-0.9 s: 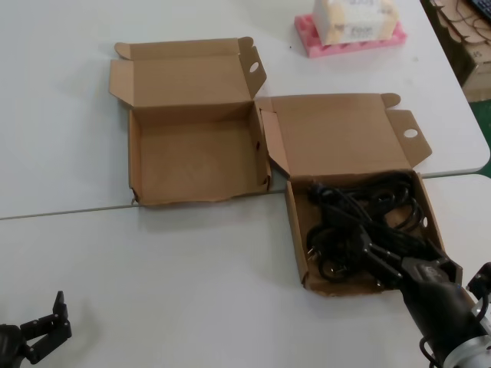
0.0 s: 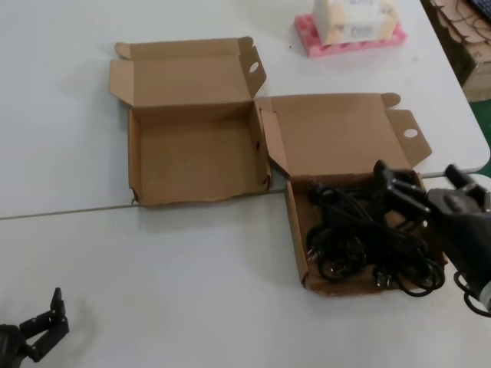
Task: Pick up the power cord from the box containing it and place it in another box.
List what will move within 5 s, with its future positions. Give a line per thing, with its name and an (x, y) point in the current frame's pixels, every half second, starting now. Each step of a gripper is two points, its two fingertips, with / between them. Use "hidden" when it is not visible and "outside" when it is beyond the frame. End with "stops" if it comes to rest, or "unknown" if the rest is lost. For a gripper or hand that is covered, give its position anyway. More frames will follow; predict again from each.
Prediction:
bundled black power cord: (371, 223) (372, 222) (372, 221) (372, 219) (375, 214) (374, 185) (323, 145) (287, 138) (251, 132) (236, 132) (228, 145)
robot's left gripper: outside/(82, 276) (12, 273)/(74, 271) (32, 267)/(59, 267) (40, 266)/(52, 266) stops
robot's right gripper: (383, 169)/(452, 170) (360, 222)/(419, 206) (366, 237)/(417, 214) (382, 237)/(417, 222) (393, 232)/(406, 226) (398, 206)/(405, 203) (316, 162)/(322, 159) (240, 154)/(246, 150) (229, 110)/(235, 103) (240, 113)/(260, 92) (220, 129)/(267, 117)

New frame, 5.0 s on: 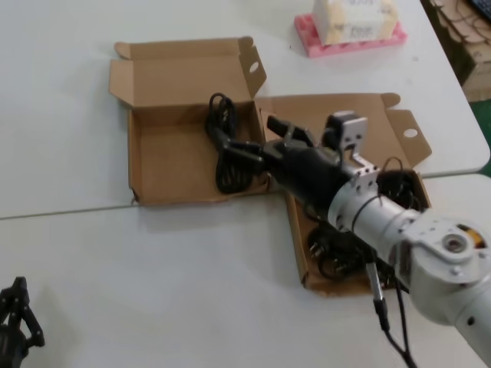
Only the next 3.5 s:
robot's left gripper: (42, 266)/(50, 265) (42, 266)/(50, 265) (38, 266)/(54, 266) (22, 269)/(67, 269) (7, 274)/(78, 273) outside/(84, 277) stops
robot's right gripper: (220, 129)/(267, 117) (249, 9)/(314, 8) (270, 51)/(337, 52) (295, 99)/(358, 103) (318, 144)/(381, 151) (342, 188)/(405, 198) (364, 228)/(428, 240) (365, 231)/(430, 243)

